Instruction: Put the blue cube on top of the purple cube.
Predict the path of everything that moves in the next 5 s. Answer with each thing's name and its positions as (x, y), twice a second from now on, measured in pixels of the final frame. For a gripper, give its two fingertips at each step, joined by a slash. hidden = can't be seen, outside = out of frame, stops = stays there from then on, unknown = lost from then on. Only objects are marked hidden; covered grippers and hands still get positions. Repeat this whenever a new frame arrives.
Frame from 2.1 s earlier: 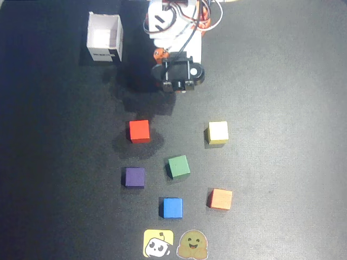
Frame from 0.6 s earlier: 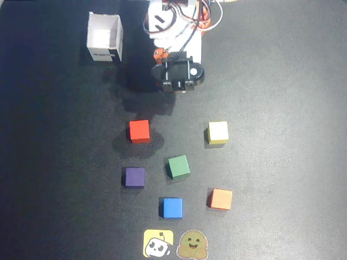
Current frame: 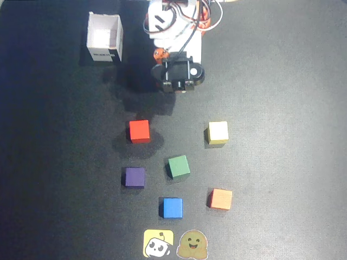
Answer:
blue cube: (173, 209) (173, 209) (173, 209) (173, 209) (173, 209) (173, 209) (173, 209) (173, 209) (174, 209) (175, 207) (170, 200)
gripper: (180, 89)/(180, 89) (180, 89)/(180, 89) (180, 89)/(180, 89) (180, 91)/(176, 91) (180, 114)/(165, 113) (179, 169)/(159, 168) (183, 198)/(163, 196) (185, 209)/(166, 207) (186, 213)/(167, 211) (185, 210)/(173, 209) (179, 202)/(167, 201)

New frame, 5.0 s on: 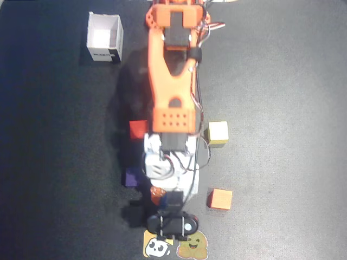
blue cube: (170, 200) (153, 184) hidden (134, 171) stops
gripper: (179, 202)/(167, 201) (153, 179)/(141, 177) (142, 171)/(130, 168) (142, 173)/(130, 171) (143, 175)/(131, 173) (143, 175)/(131, 173) (147, 174)/(130, 171) (146, 175)/(125, 172) (159, 145)/(158, 145) (178, 113)/(177, 113) (180, 95)/(179, 95)

